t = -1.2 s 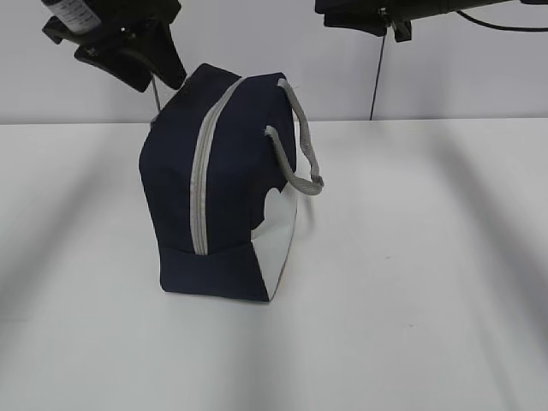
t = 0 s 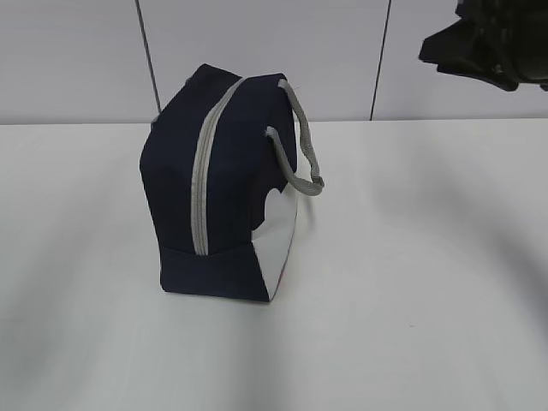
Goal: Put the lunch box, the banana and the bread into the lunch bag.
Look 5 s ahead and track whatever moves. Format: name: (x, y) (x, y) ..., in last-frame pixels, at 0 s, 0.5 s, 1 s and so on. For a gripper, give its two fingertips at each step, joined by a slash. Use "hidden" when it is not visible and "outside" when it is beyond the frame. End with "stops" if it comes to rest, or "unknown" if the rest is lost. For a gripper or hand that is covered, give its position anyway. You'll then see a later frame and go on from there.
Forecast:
robot's right gripper: (419, 54)/(434, 62) (477, 64)/(494, 73) outside outside outside outside outside outside stops

